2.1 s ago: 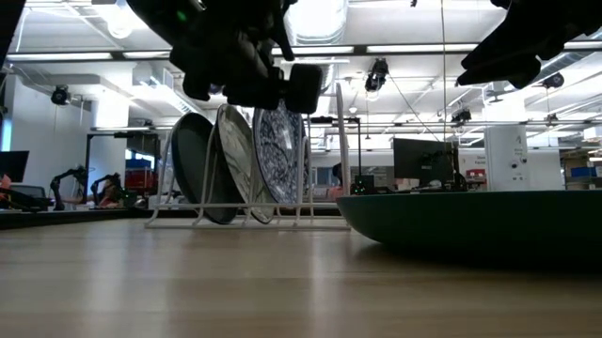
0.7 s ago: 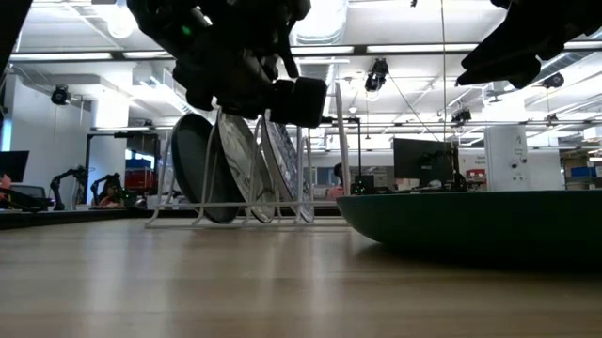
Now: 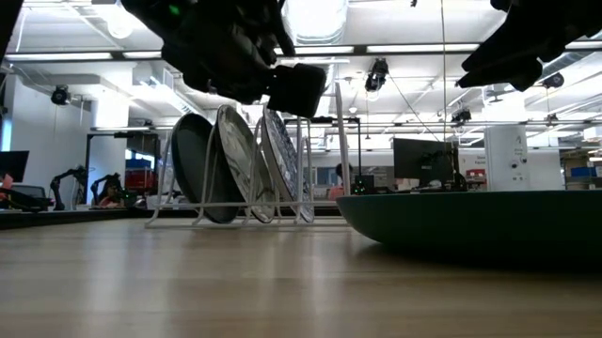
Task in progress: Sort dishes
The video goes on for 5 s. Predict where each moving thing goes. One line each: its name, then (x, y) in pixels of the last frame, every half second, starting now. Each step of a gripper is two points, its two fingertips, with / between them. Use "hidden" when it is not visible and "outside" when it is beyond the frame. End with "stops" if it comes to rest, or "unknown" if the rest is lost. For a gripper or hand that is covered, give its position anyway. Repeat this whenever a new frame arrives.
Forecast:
large green plate: (527, 223) (527, 223) (527, 223) (527, 223) (527, 223) (527, 223) (527, 223) (527, 223) (527, 223) (529, 215) (533, 196)
robot's left gripper: (264, 84)/(284, 89) (263, 72)/(283, 77) (257, 41)/(278, 44) (241, 1)/(258, 4) (240, 18)/(241, 18) (222, 31)/(222, 31) (222, 33)/(222, 33) (233, 32)/(233, 32) (312, 39)/(312, 39) (386, 107)/(386, 107) (411, 144)/(411, 144)
robot's right gripper: (463, 68)/(460, 84) (459, 62)/(456, 78) (446, 57)/(444, 74) (394, 73)/(397, 84) (360, 82)/(360, 83) (338, 114)/(338, 114) (344, 117)/(344, 117) (386, 136)/(386, 136) (480, 149)/(480, 149) (535, 162)/(530, 168) (548, 191)/(536, 201)

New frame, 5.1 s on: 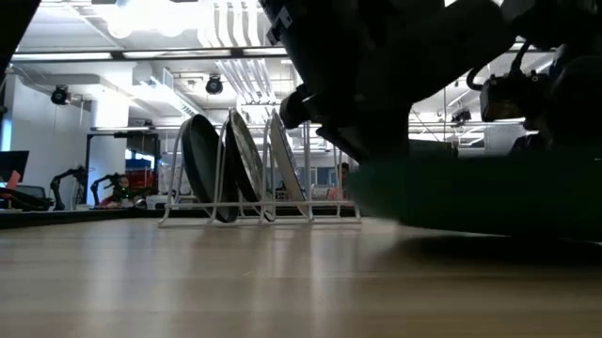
large green plate: (534, 192) (532, 210) (533, 223) (534, 225) (528, 227) (526, 225) (532, 221) (537, 225) stops
robot's left gripper: (410, 151)/(410, 151) (417, 182)/(417, 182) (409, 191)/(409, 191) (421, 219)/(421, 219) (420, 214)/(420, 214) (433, 185)/(433, 185) (434, 186)/(434, 186) (426, 198)/(426, 198) (425, 229)/(425, 229) stops
robot's right gripper: (550, 196)/(536, 206) (557, 197)/(539, 209) (555, 193)/(537, 208) (543, 222)/(526, 234) (531, 218)/(525, 224) (518, 194)/(515, 196) (516, 185)/(512, 189) (525, 176)/(513, 190) (533, 170)/(521, 195) (541, 165)/(529, 193) (530, 133)/(517, 170)

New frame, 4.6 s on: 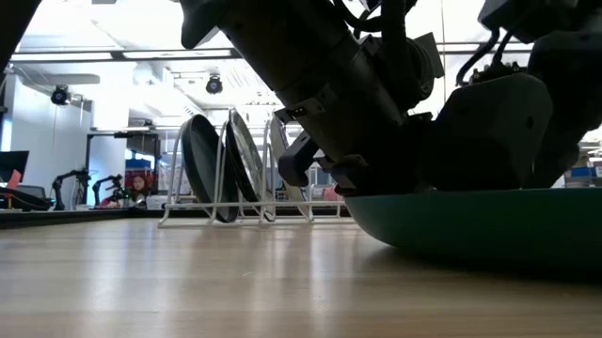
robot's left gripper: (424, 231)/(424, 231) (424, 230)/(424, 230) (424, 229)/(424, 229) (426, 230)/(426, 230) (426, 234)/(426, 234) (427, 233)/(427, 233) (434, 193)/(434, 193) (436, 205)/(436, 205) (439, 224)/(439, 224) stops
robot's right gripper: (543, 174)/(532, 201) (533, 136)/(519, 172) (542, 187)/(531, 210) (534, 188)/(527, 209) (548, 215)/(530, 236) (524, 223)/(519, 229) (504, 192)/(504, 193) (515, 187)/(515, 187) (516, 202)/(516, 202) (512, 189)/(506, 199) (519, 194)/(506, 208)

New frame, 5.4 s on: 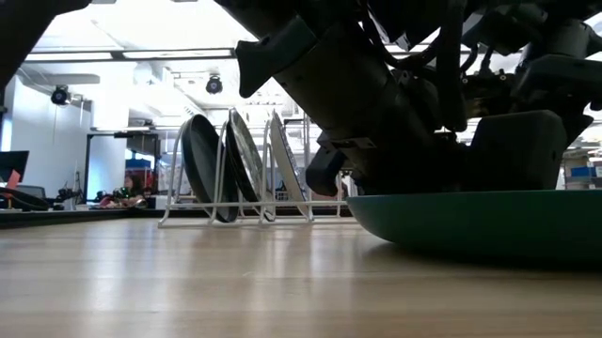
robot's left gripper: (444, 227)/(444, 227) (446, 228)/(446, 228) (446, 228)/(446, 228) (448, 232)/(448, 232) (456, 237)/(456, 237) (455, 212)/(455, 212) (446, 226)/(446, 226) (444, 234)/(444, 234) (444, 233)/(444, 233) (445, 226)/(445, 226) (452, 179)/(452, 179)
robot's right gripper: (519, 194)/(503, 206) (528, 208)/(510, 221) (523, 207)/(505, 222) (519, 206)/(506, 215) (501, 183)/(490, 193) (522, 170)/(508, 193) (522, 193)/(510, 212) (531, 223)/(514, 237) (520, 229)/(507, 238) (489, 220)/(487, 222) (491, 191)/(491, 191)

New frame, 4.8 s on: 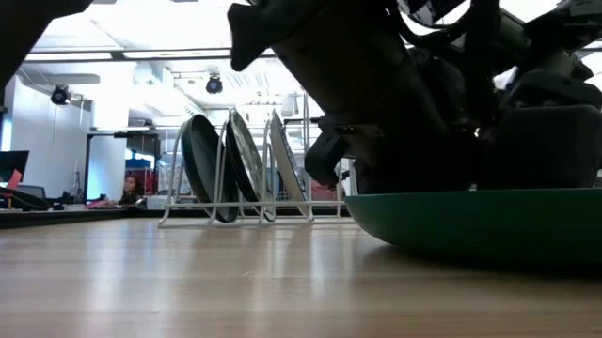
large green plate: (534, 223) (534, 223) (537, 223) (546, 223) (555, 225) (570, 226) (566, 220) (564, 209) (560, 205) (538, 205) (518, 207)
red patterned plate: hidden hidden hidden hidden (550, 212) (560, 207) (551, 198) (549, 188) (545, 177) (523, 166) (504, 153)
robot's left gripper: (455, 187)/(455, 187) (461, 166)/(461, 166) (491, 222)/(491, 222) (496, 248)/(496, 248) (495, 257)/(495, 257) (507, 257)/(507, 257) (506, 202)/(507, 202) (493, 158)/(493, 158) (467, 73)/(467, 73) outside (392, 48)/(410, 32)
robot's right gripper: (487, 202)/(486, 202) (496, 191)/(496, 191) (510, 205)/(510, 206) (538, 192)/(521, 211) (544, 209)/(525, 233) (541, 212)/(536, 217) (517, 187)/(514, 190) (528, 178)/(525, 180) (522, 172)/(519, 174) (505, 158)/(502, 160) (479, 132)/(477, 133)

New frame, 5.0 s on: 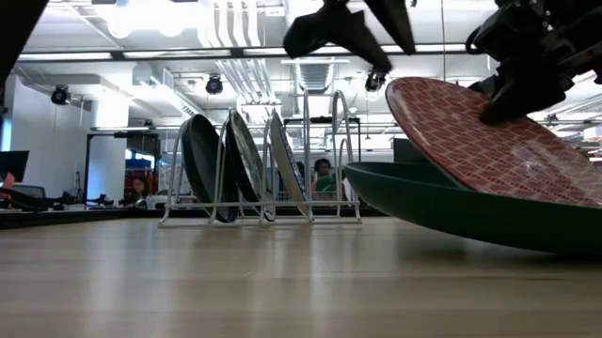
large green plate: (518, 207) (517, 207) (517, 207) (517, 207) (507, 207) (496, 210) (488, 215) (479, 220) stops
red patterned plate: (504, 153) (503, 151) (503, 151) (503, 152) (500, 147) (463, 118) (404, 75) (345, 31) (322, 8) (311, 4) (311, 14)
robot's left gripper: (392, 48)/(410, 32) (386, 62)/(417, 37) (404, 89)/(437, 66) (426, 112)/(452, 94) (444, 91)/(448, 88) (450, 71)/(453, 68) outside outside outside outside outside
robot's right gripper: (479, 132)/(477, 133) (480, 130)/(478, 131) (481, 130)/(479, 131) (479, 127)/(478, 127) (481, 121)/(472, 127) (516, 97)/(502, 116) (549, 61)/(534, 85) (506, 98)/(501, 109) (500, 178)/(500, 179) (482, 207)/(482, 207) (486, 218)/(486, 218)

